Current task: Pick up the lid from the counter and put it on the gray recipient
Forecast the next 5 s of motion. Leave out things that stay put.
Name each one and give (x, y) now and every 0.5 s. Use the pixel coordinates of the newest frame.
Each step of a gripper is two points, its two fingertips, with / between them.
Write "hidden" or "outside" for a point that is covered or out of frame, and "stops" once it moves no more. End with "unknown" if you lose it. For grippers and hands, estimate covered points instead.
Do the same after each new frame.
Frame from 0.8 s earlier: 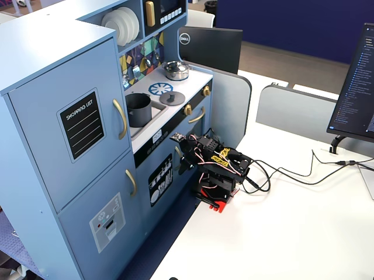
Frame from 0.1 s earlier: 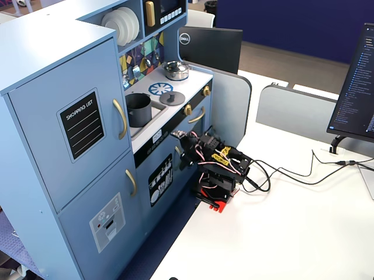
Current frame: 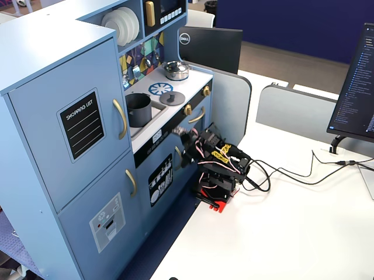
gray pot lid: (172, 98) (172, 98) (172, 98) (172, 98) (173, 99) (173, 99) (170, 98) (157, 94) (144, 90) (137, 99) (137, 100)
black robot gripper: (174, 169)/(182, 167) (174, 132)/(178, 130) (173, 102)/(175, 100) (169, 100)/(172, 98) (165, 100)/(171, 97) (165, 102)/(172, 97) (165, 99)/(169, 96) (153, 95)/(155, 91) (140, 90)/(141, 86) (132, 99)/(134, 94) (132, 100)/(134, 96)

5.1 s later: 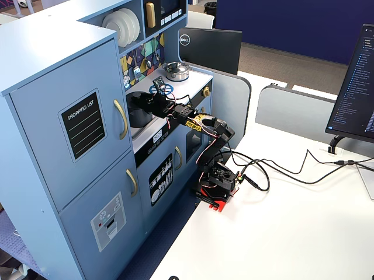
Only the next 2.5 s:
black robot gripper: (132, 100)/(134, 97) (132, 101)/(136, 97) (134, 105)/(142, 99) (149, 123)/(158, 117) (169, 153)/(174, 151) (175, 169)/(179, 170)

